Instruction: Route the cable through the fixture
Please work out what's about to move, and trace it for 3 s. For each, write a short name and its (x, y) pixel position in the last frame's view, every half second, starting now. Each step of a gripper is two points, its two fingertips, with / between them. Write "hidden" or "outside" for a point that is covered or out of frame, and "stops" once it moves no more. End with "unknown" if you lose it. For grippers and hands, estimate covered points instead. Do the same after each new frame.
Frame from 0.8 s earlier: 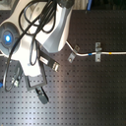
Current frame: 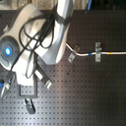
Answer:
white cable with colored bands: (63, 42) (63, 42) (63, 42) (63, 43) (63, 44) (63, 47) (63, 50)
robot's right gripper: (36, 59)/(36, 58) (36, 61)/(37, 60) (34, 59)/(34, 58) (32, 58)/(33, 57) (30, 56)/(31, 55) (28, 54)/(29, 53) (27, 52)/(28, 52)

